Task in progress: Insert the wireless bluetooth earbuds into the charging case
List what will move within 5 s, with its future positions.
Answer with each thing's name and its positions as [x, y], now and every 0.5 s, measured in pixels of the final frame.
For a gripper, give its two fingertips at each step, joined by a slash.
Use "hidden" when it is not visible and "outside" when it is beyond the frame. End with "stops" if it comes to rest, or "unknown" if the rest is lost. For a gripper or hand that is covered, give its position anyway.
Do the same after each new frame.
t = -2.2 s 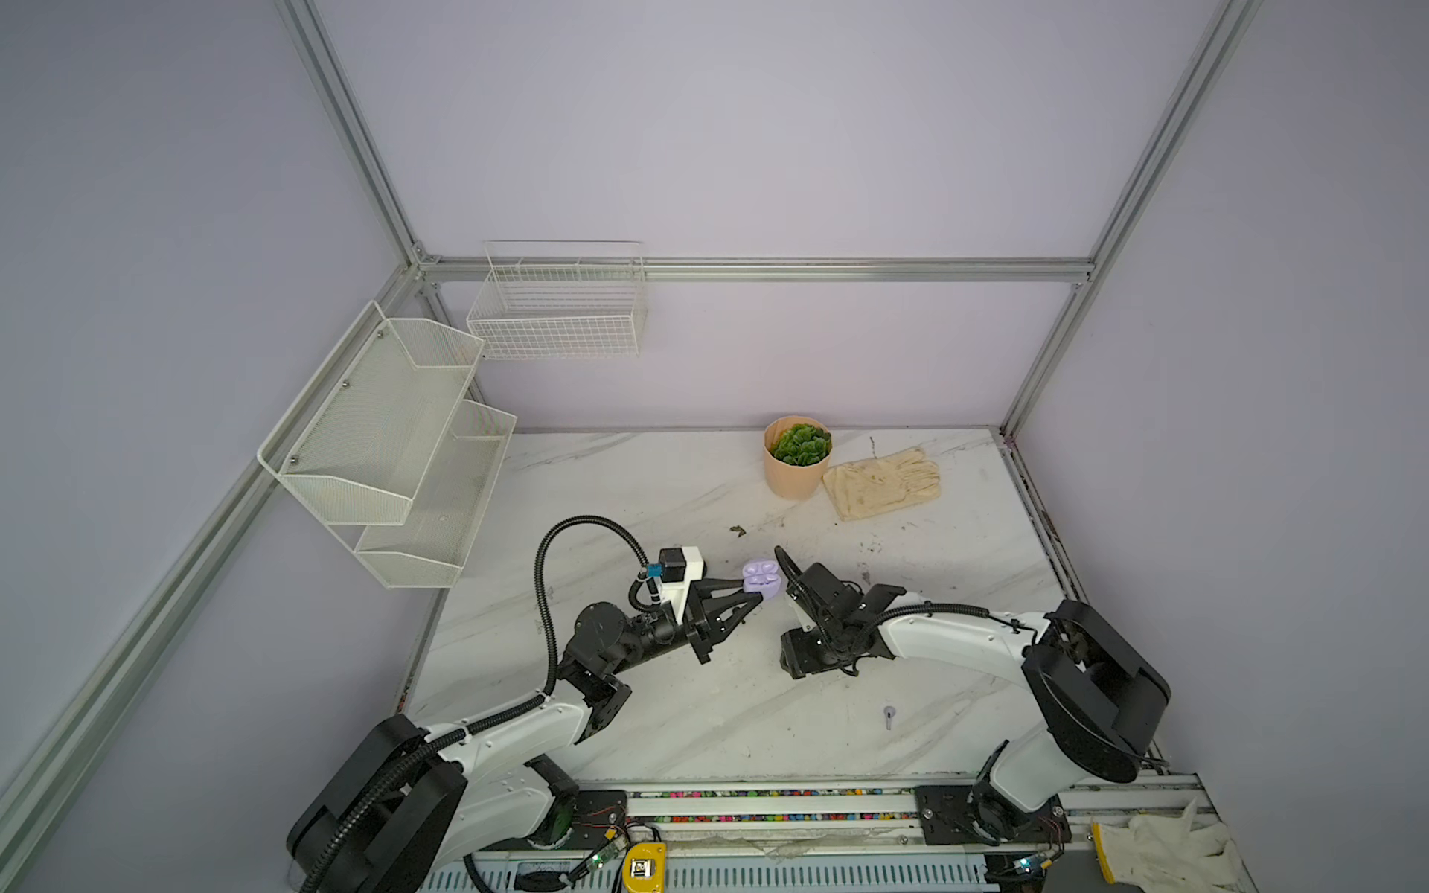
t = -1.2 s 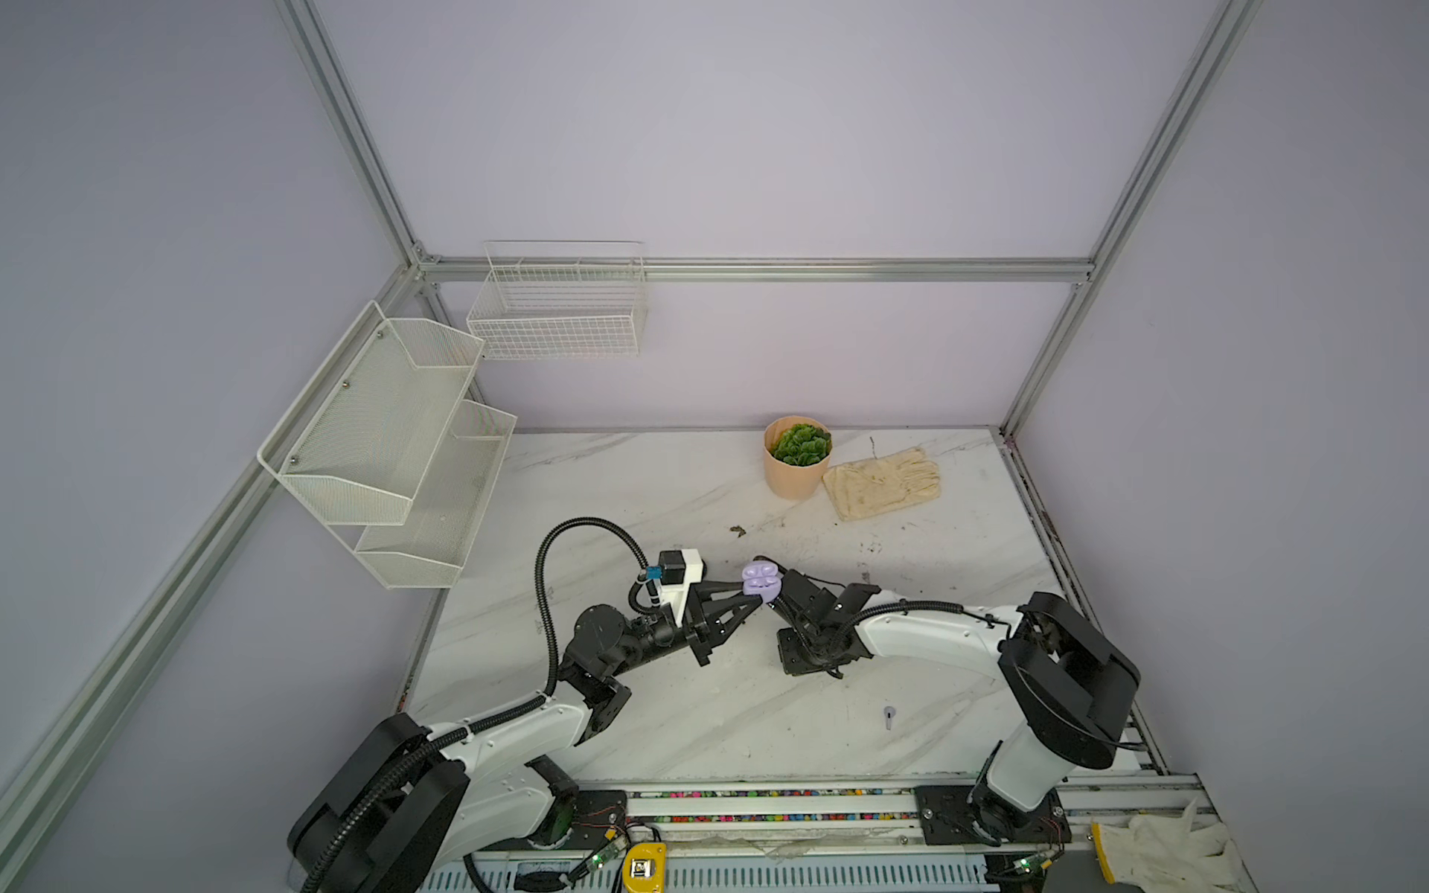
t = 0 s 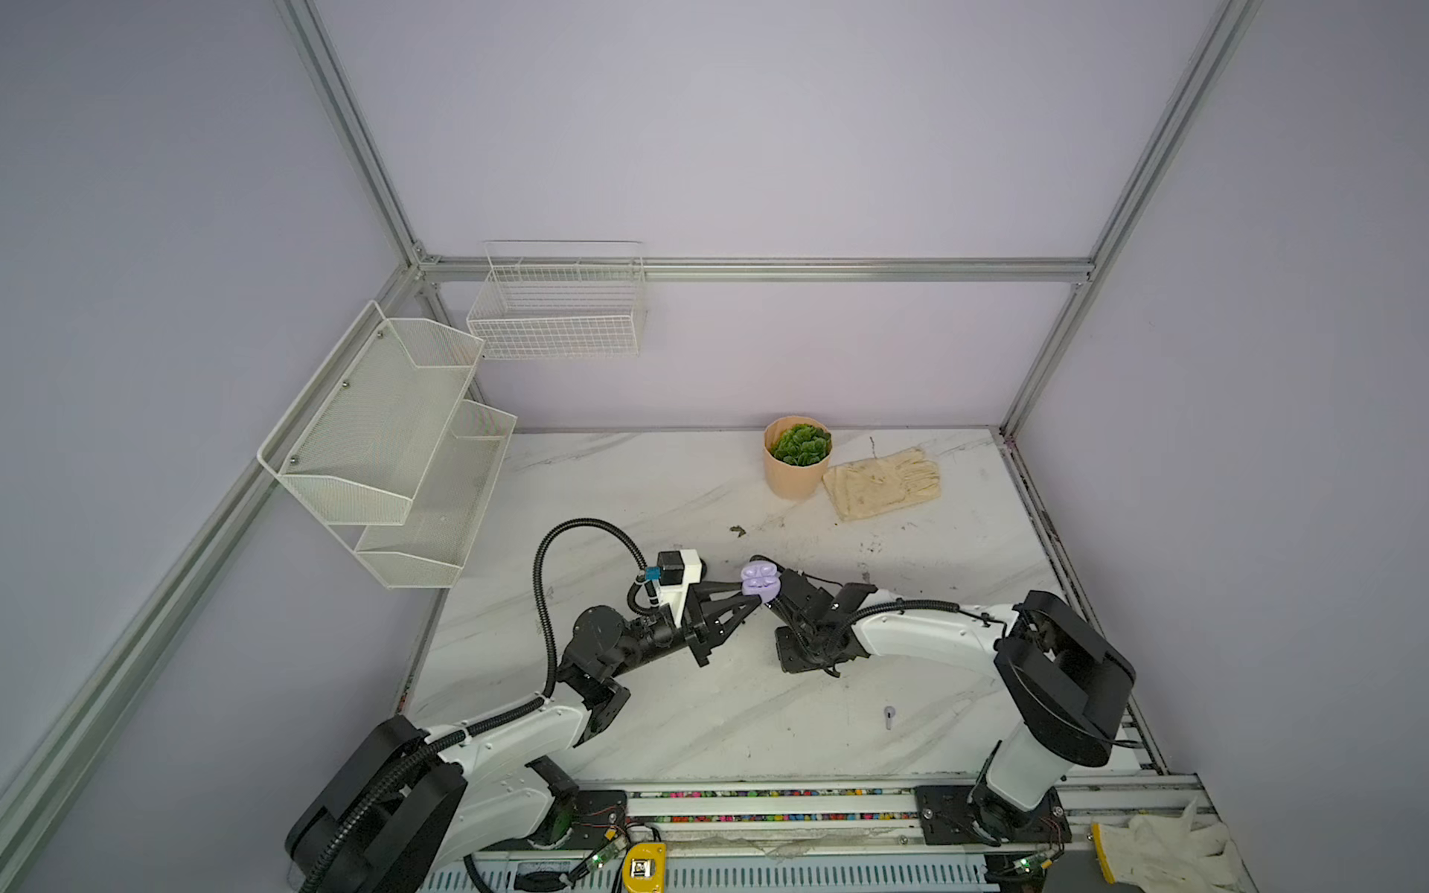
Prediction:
purple earbud charging case: [759, 580] [756, 576] [752, 567] [756, 555] [767, 546] [768, 550] [764, 563] stops
purple earbud: hidden hidden hidden hidden [777, 500] [753, 528] [754, 544] stops
robot's left gripper: [754, 587]/[758, 596] [749, 581]/[753, 589] [746, 579]/[750, 586] [754, 552]/[757, 560] [762, 550]/[765, 558] [764, 556]/[766, 565] [758, 562]/[759, 572] stops
robot's right gripper: [791, 656]/[802, 655] [792, 639]/[803, 638] [810, 566]/[820, 566] [791, 491]/[798, 491] [778, 495]/[780, 494] [753, 523]/[754, 522] [757, 541]/[757, 538] [747, 555]/[747, 552] stops

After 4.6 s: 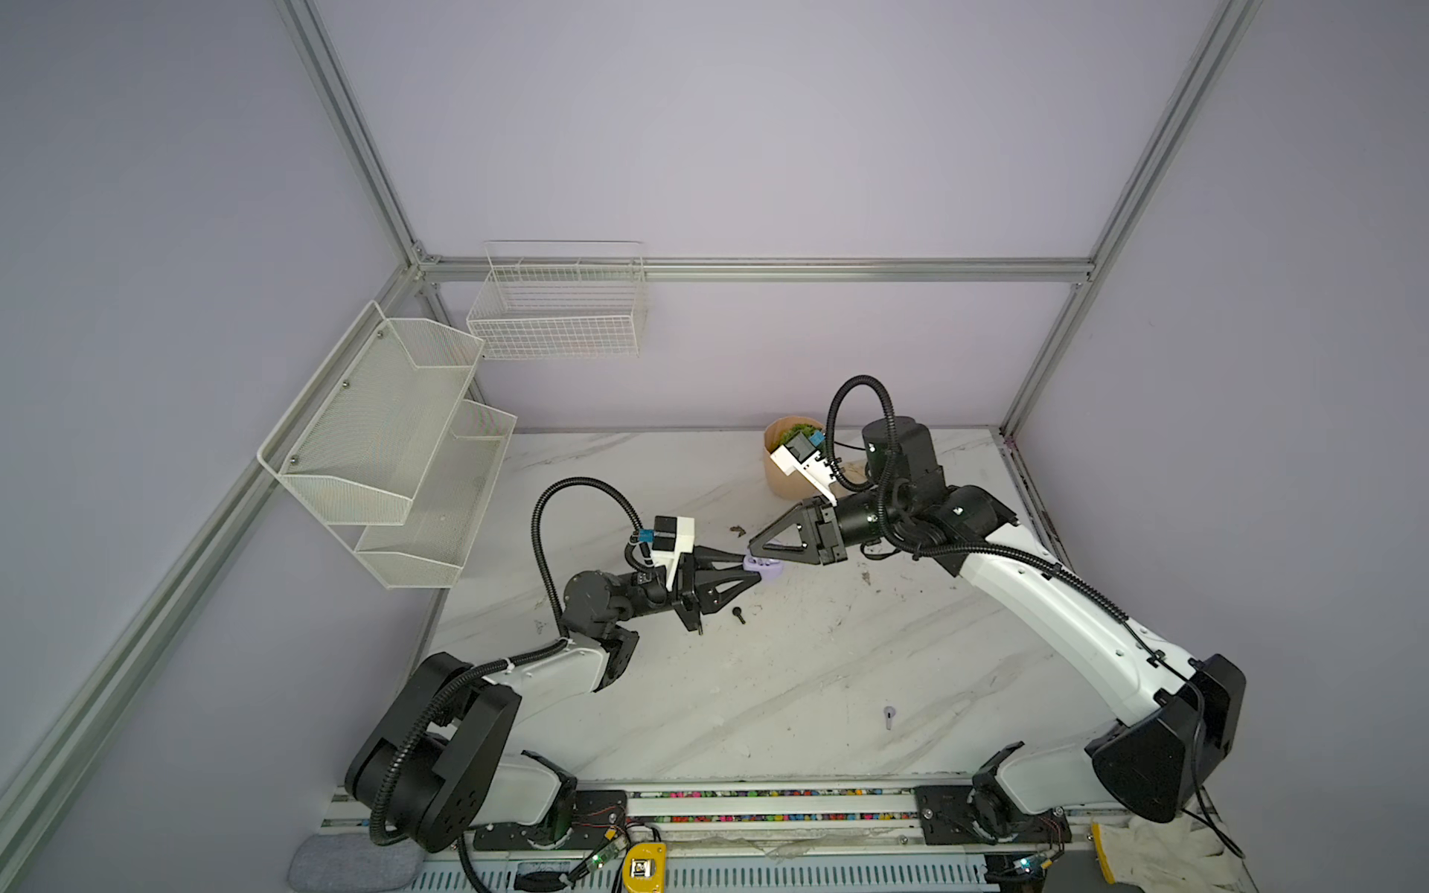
purple earbud charging case: [761, 563] [761, 563] [760, 562] [755, 557] [732, 539] [710, 521] [689, 519] [677, 533] stops
purple earbud: [750, 554] [750, 554] [746, 555] [734, 562] [721, 594] [708, 626] [703, 638] [703, 638] hidden hidden hidden
robot's left gripper: [757, 563]/[758, 573] [757, 563]/[758, 573] [757, 563]/[757, 573] [756, 560]/[757, 570] [752, 547]/[754, 556] [718, 529]/[722, 535] [686, 529]/[692, 533] [672, 540]/[679, 543] stops
robot's right gripper: [751, 551]/[751, 549] [751, 552]/[751, 550] [751, 551]/[751, 549] [750, 550]/[751, 545] [768, 540]/[772, 534] [798, 569]/[809, 565] [731, 626]/[744, 621] [699, 634]/[711, 626] stops

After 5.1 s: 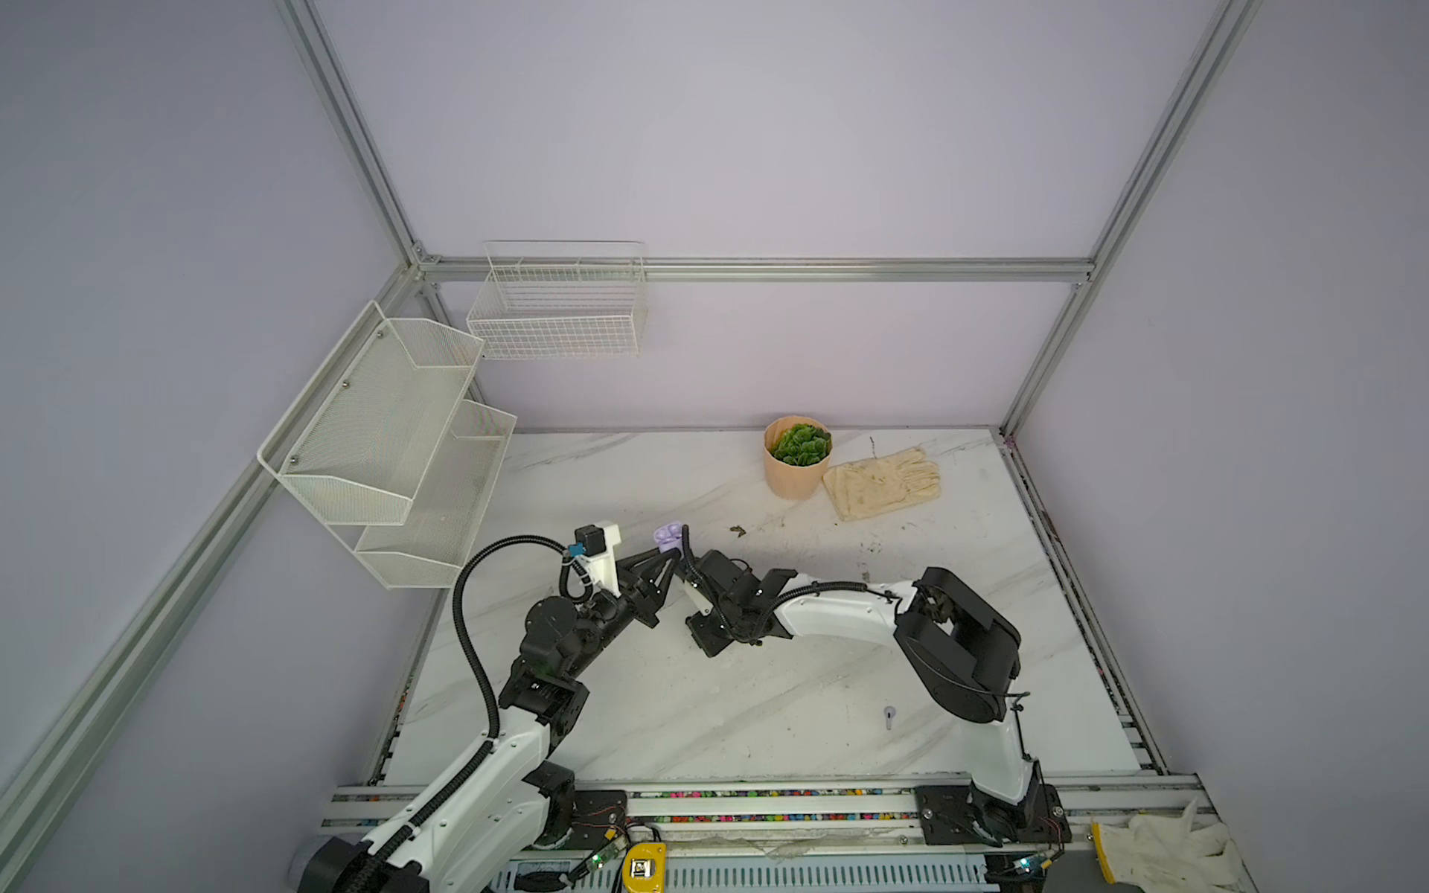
robot's right gripper: [696, 635]/[702, 630] [729, 648]/[735, 645] [772, 662]/[779, 659] [773, 676]/[785, 672] [764, 667]/[788, 658] [795, 660]/[814, 654] [786, 674]/[805, 666] [771, 683]/[791, 675] [766, 692]/[785, 683] [748, 685]/[768, 675] [776, 675]/[793, 664]

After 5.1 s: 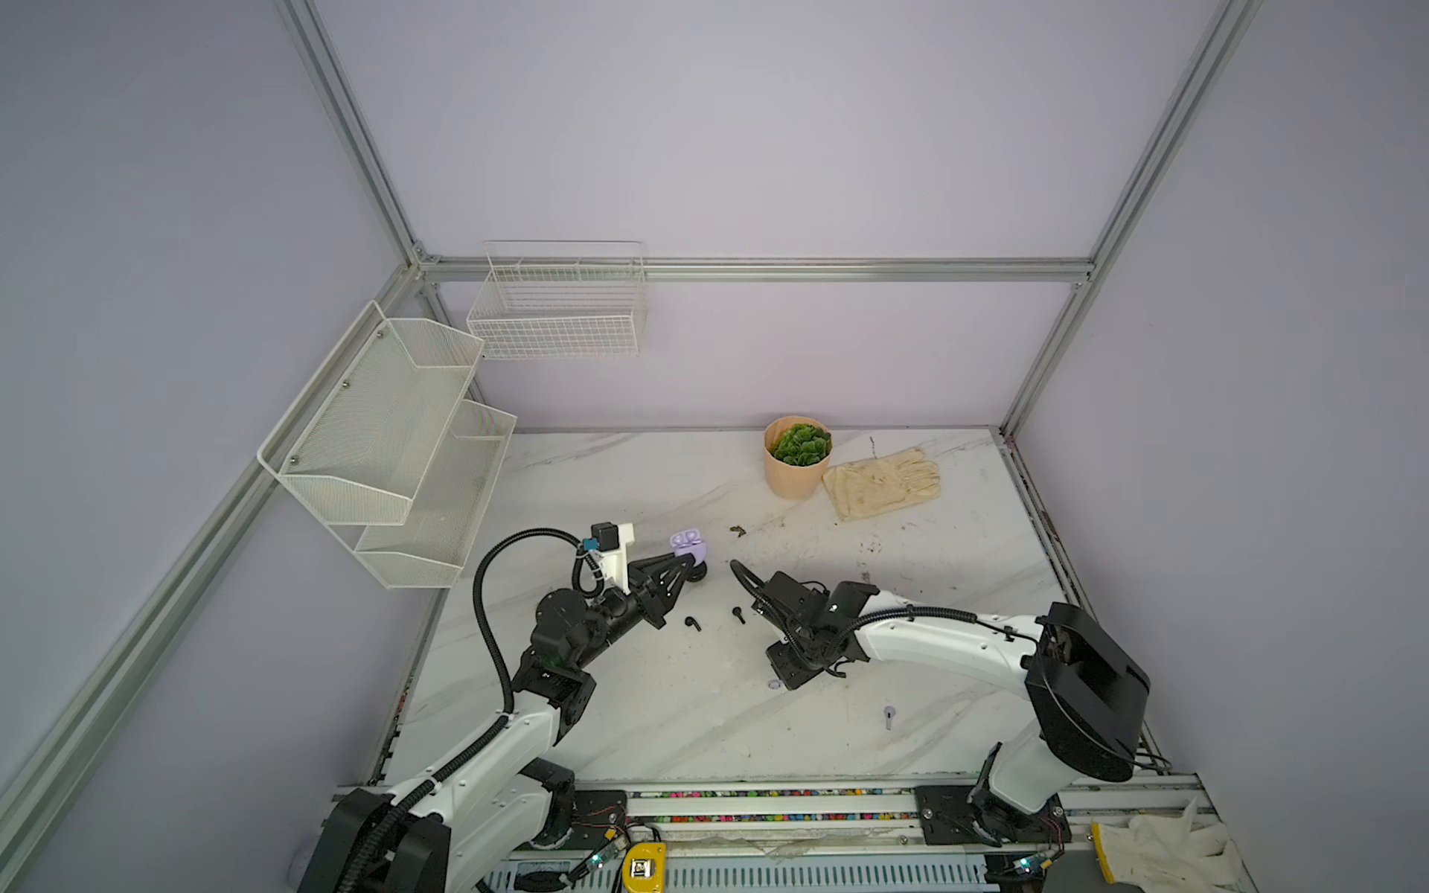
robot's right gripper: [781, 670]/[797, 660] [784, 658]/[800, 648] [767, 696]/[785, 684] [756, 714]/[774, 702] [753, 726]/[771, 716] [777, 716]/[793, 707] [780, 732]/[799, 719] [750, 713]/[770, 697] [740, 695]/[754, 684] [737, 700]/[752, 691] [740, 683]/[757, 673]

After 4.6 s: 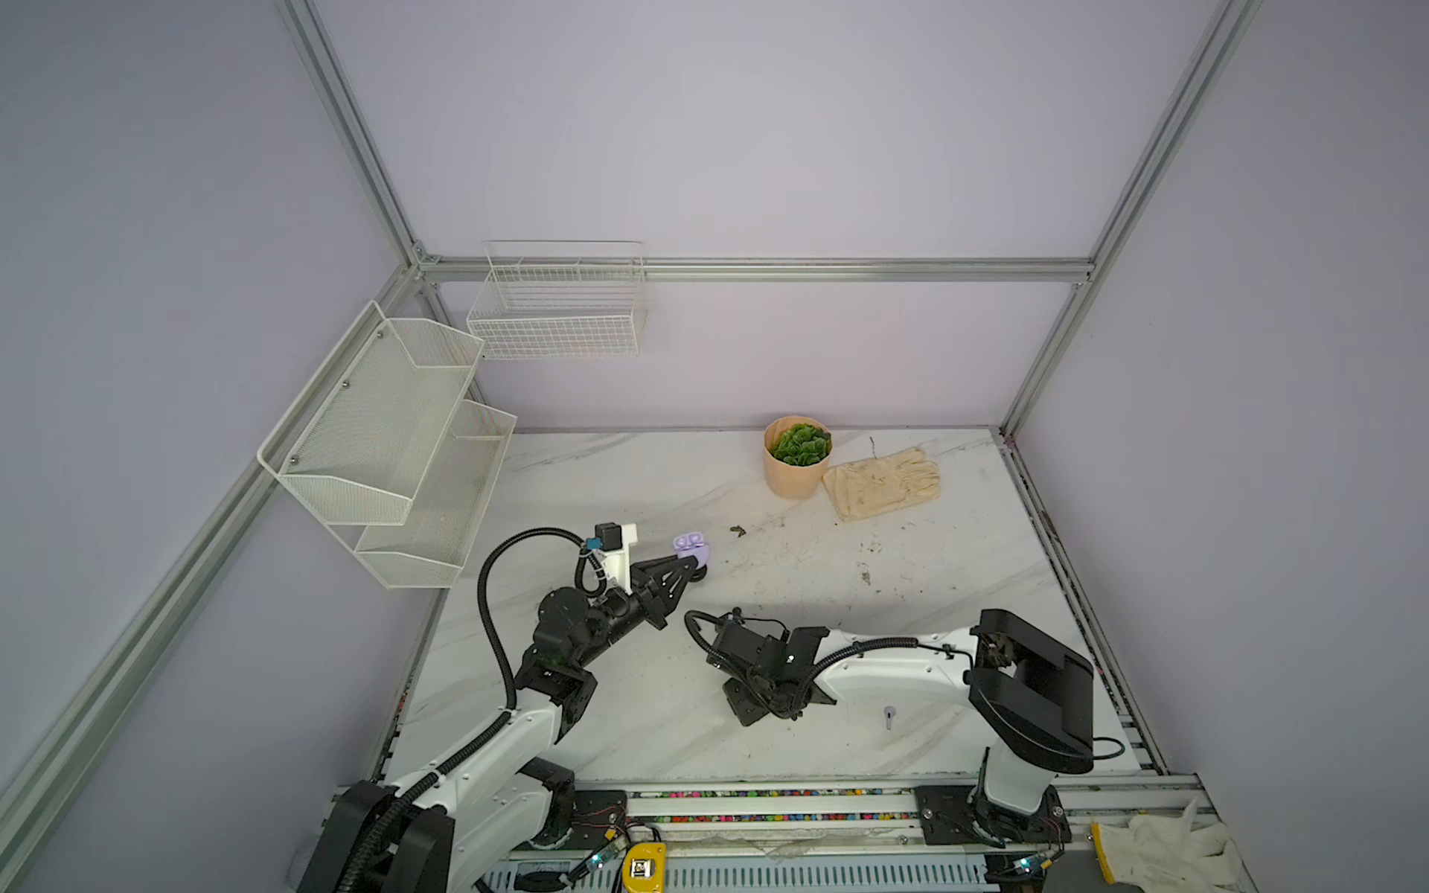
purple earbud charging case: [692, 549] [711, 563] [729, 579] [744, 607] [723, 599] [733, 612] stops
robot's left gripper: [688, 557]/[693, 559] [698, 563]/[703, 566] [723, 587]/[727, 593] [737, 613]/[740, 621] [708, 598]/[714, 606] [726, 620]/[730, 630] stops
robot's right gripper: [737, 701]/[751, 692] [747, 679]/[763, 670] [773, 688]/[784, 681] [784, 638]/[794, 634] [769, 627]/[780, 621] [747, 696]/[759, 685] stops

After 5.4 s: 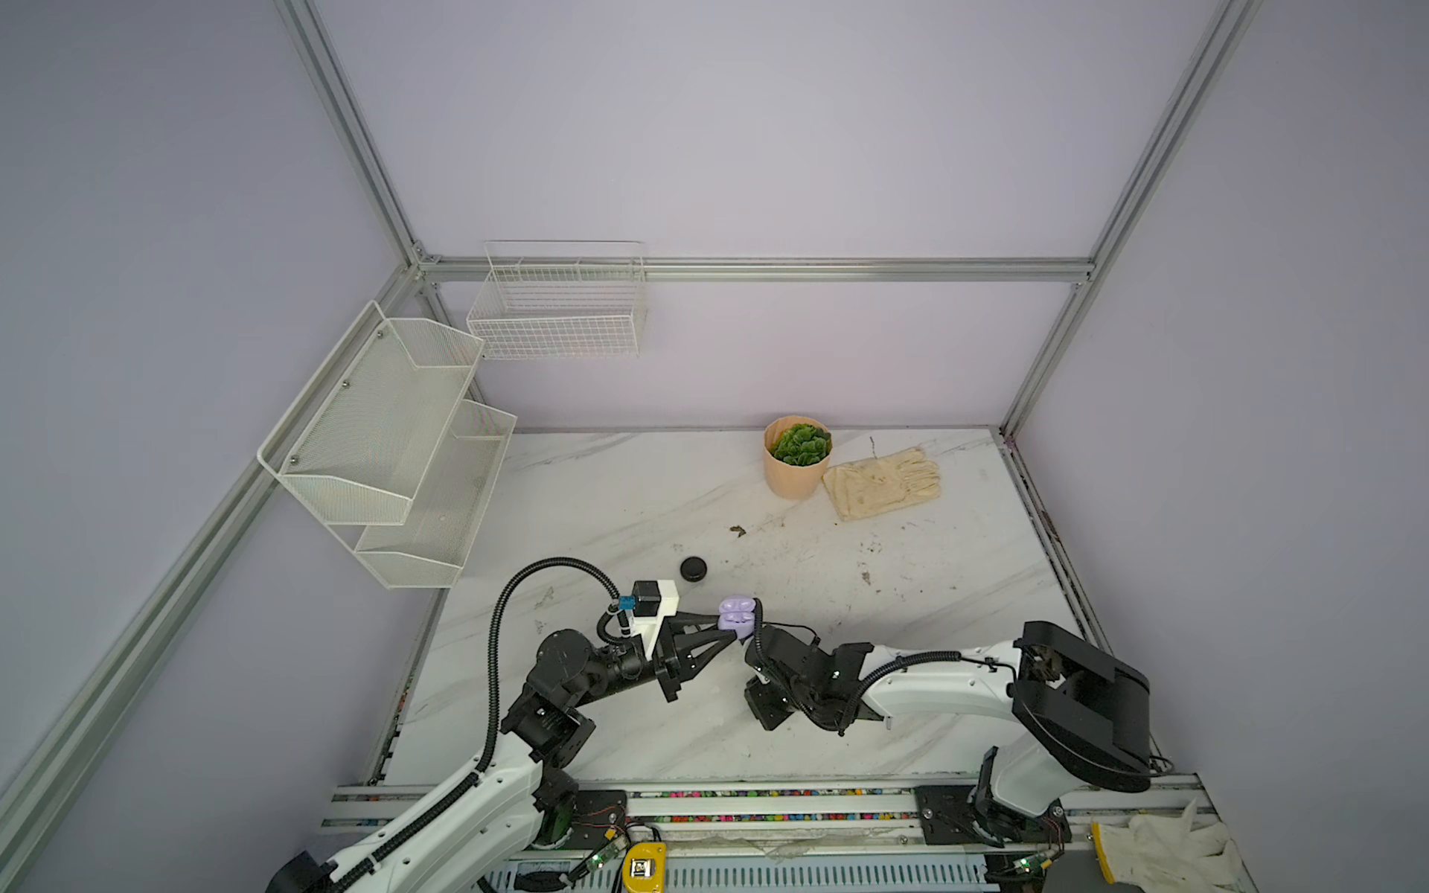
purple earbud charging case: [737, 616] [737, 614] [732, 601] [732, 593] [732, 588] [734, 580] [734, 573] [735, 572] [735, 574] [737, 578] [739, 585]
robot's left gripper: [730, 622]/[734, 631] [729, 620]/[733, 629] [727, 606]/[732, 614] [731, 599]/[735, 608] [723, 595]/[728, 603] [729, 589]/[735, 596] [728, 581]/[735, 588] [728, 580]/[734, 587] [728, 581]/[735, 588] [731, 585]/[736, 592] [735, 594]/[740, 601]
robot's right gripper: [747, 698]/[756, 692] [761, 687]/[771, 682] [789, 644]/[795, 643] [793, 626]/[798, 626] [795, 631]/[800, 631] [799, 604]/[804, 605] [814, 629]/[820, 630] [811, 645]/[817, 646] [802, 651]/[815, 653] [796, 645]/[820, 647] [796, 650]/[829, 647]

